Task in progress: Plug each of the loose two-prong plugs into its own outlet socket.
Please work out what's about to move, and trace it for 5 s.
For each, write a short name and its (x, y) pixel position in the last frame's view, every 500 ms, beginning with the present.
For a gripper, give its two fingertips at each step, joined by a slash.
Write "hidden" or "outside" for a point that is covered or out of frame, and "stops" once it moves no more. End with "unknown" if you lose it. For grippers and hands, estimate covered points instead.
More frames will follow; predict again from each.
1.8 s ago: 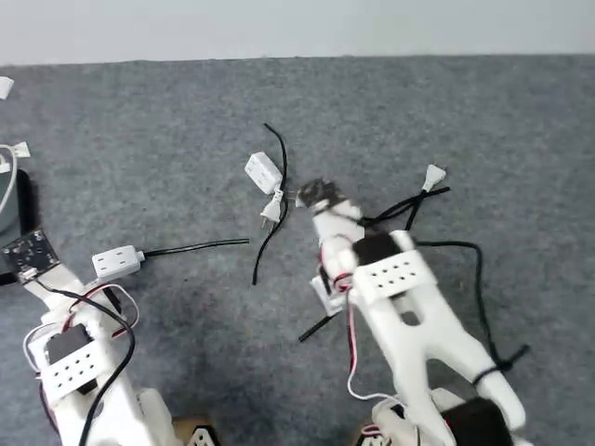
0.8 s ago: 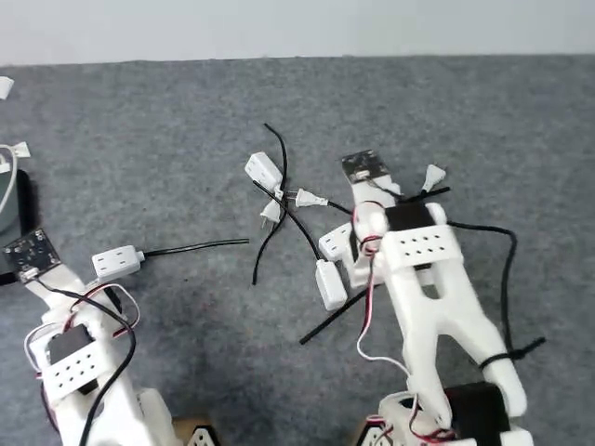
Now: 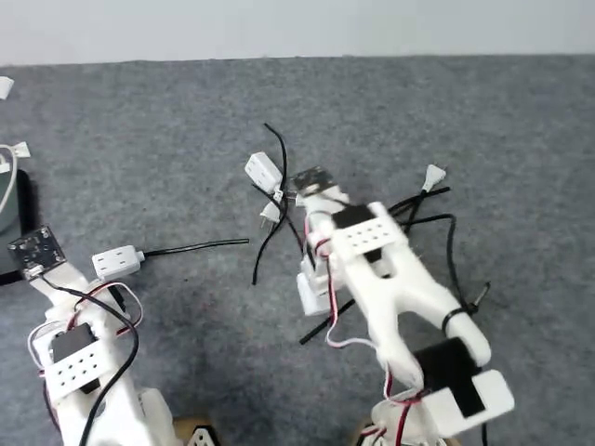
white outlet socket: (313, 291) (306, 293) (302, 294) (300, 295) (300, 296) (298, 297) (293, 298) (291, 299) (280, 303) (264, 309) (251, 314)
left gripper: (108, 303)/(119, 296) (109, 304)/(120, 297) (110, 304)/(121, 297) (110, 304)/(121, 297) (110, 304)/(121, 297) (110, 304)/(121, 297) (110, 304)/(121, 297) (110, 304)/(121, 297) (111, 303)/(122, 297) (113, 302)/(125, 296) (123, 302)/(136, 297)
right gripper: (322, 287)/(332, 282) (314, 288)/(325, 282) (303, 290)/(313, 284) (291, 294)/(300, 287) (287, 295)/(297, 288) (281, 298)/(290, 292) (270, 305)/(279, 298) (277, 303)/(287, 299) (268, 308)/(278, 304) (249, 317)/(258, 312) (244, 320)/(253, 314)

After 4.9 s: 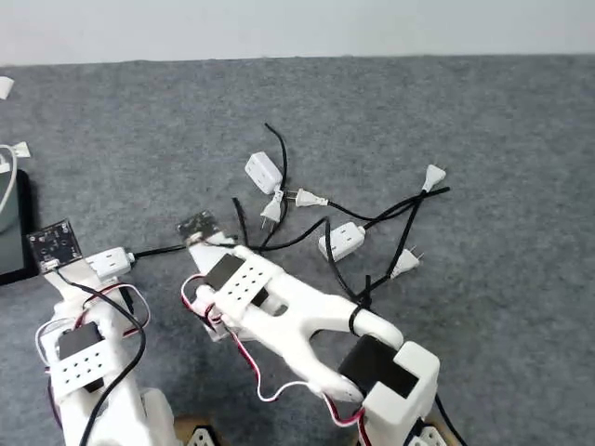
white outlet socket: (251, 314) (251, 315) (252, 315) (252, 316) (250, 316) (251, 311) (257, 293) (256, 300) stops
left gripper: (115, 301)/(127, 295) (155, 305)/(173, 301) (195, 310)/(218, 307) (234, 314)/(263, 313) (236, 313)/(264, 313) (237, 305)/(265, 305) (242, 290)/(273, 290) (241, 297)/(285, 298) (212, 297)/(265, 291) (167, 300)/(219, 285) (146, 302)/(196, 283)
right gripper: (233, 324)/(243, 318) (284, 305)/(295, 301) (335, 286)/(347, 284) (386, 267)/(399, 268) (386, 267)/(399, 268) (387, 266)/(400, 267) (393, 264)/(406, 265) (394, 265)/(408, 263) (400, 269)/(411, 255) (403, 276)/(411, 248) (406, 281)/(410, 252)

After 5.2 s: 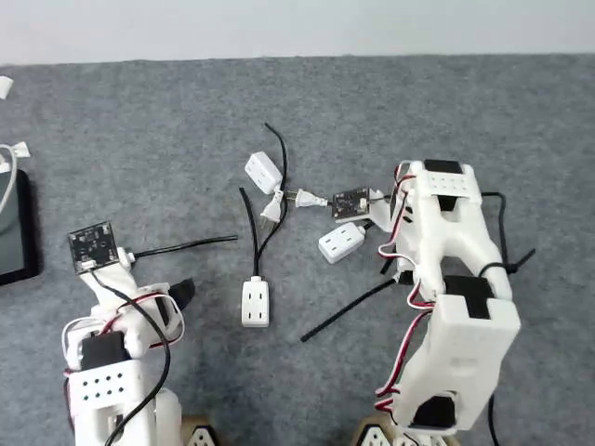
white outlet socket: (342, 242) (342, 242) (342, 242) (342, 241) (342, 239) (343, 233) stops
white two-prong plug: (410, 270) (420, 286) (421, 286) (425, 285) (451, 278) (488, 293) (515, 305) stops
right gripper: (408, 282)/(411, 255) (416, 295)/(416, 276) (416, 296)/(416, 279) (420, 296)/(420, 279) (443, 285)/(447, 270) (480, 291)/(491, 286) (507, 297)/(522, 298) stops

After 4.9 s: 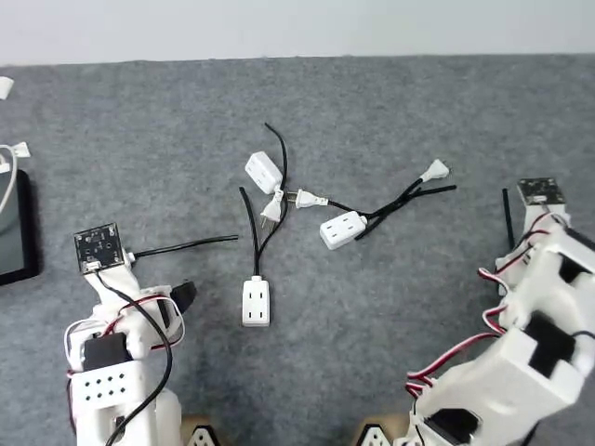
white two-prong plug: (517, 303) (519, 305) (442, 237) (324, 258) (265, 273) hidden hidden hidden (259, 287) (259, 290) (258, 295)
left gripper: (145, 302)/(194, 283) (148, 302)/(197, 284) (156, 300)/(185, 295) (171, 305)/(187, 308) (177, 308)/(188, 314) (177, 312)/(188, 317) stops
right gripper: (509, 296)/(523, 295) (509, 298)/(524, 295) (432, 232)/(447, 227) (315, 258)/(326, 247) (255, 275)/(266, 262) (249, 280)/(262, 270) (253, 281)/(267, 277) (253, 282)/(269, 280) (252, 283)/(268, 281) (251, 286)/(267, 284) (251, 291)/(266, 288)

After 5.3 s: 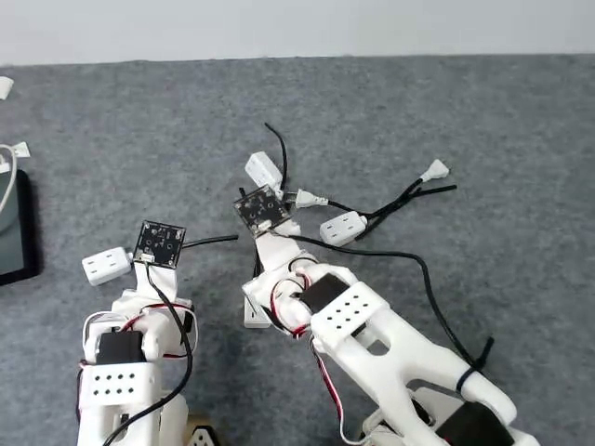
white outlet socket: (258, 304) hidden hidden hidden hidden hidden hidden hidden hidden (593, 400) (593, 401)
white two-prong plug: (258, 297) (256, 303) (255, 306) (260, 298) (301, 272) (460, 254) (591, 358) hidden hidden hidden hidden
left gripper: (175, 316)/(186, 319) (175, 317)/(186, 320) (174, 317)/(185, 320) (171, 314)/(183, 316) (167, 309)/(179, 311) (168, 309)/(180, 311) (172, 309)/(186, 311) (199, 300)/(219, 306) (258, 268)/(278, 281) (318, 236)/(336, 256) (329, 225)/(347, 248)
right gripper: (250, 294)/(266, 291) (249, 299)/(264, 295) (247, 302)/(262, 299) (252, 294)/(267, 291) (294, 269)/(309, 267) (454, 247)/(468, 254) (584, 348)/(593, 358) outside outside outside outside

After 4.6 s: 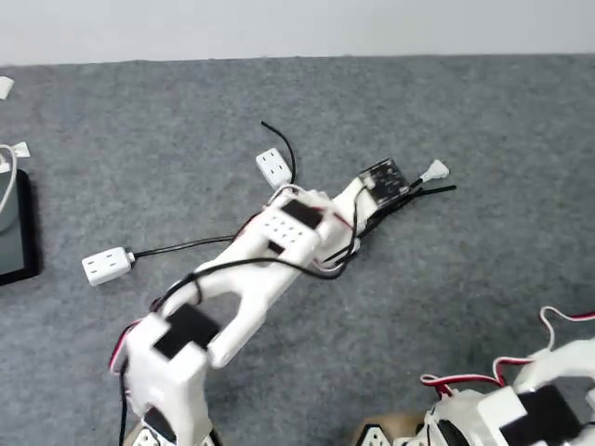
white outlet socket: hidden hidden (339, 231) (340, 229) (340, 226) (340, 223) (300, 266) (260, 295) (243, 299) (232, 301) (232, 301)
white two-prong plug: (435, 171) (435, 171) (435, 171) (433, 168) (432, 164) stops
white two-prong plug: (282, 204) (282, 204) (282, 204) (282, 204) (282, 204) (282, 204) (282, 204) (282, 204) (269, 202) (262, 201) (262, 201)
left gripper: (330, 230)/(348, 251) (329, 224)/(346, 247) (328, 219)/(345, 242) (329, 217)/(348, 239) (330, 216)/(351, 237) (331, 216)/(354, 234) (288, 260)/(314, 272) (247, 293)/(274, 300) (230, 301)/(276, 306) (207, 300)/(265, 299) (182, 293)/(241, 281)
right gripper: outside outside outside outside outside outside (572, 342)/(592, 360) (547, 313)/(572, 334) (501, 279)/(528, 295) (459, 249)/(486, 262) (426, 220)/(452, 235)

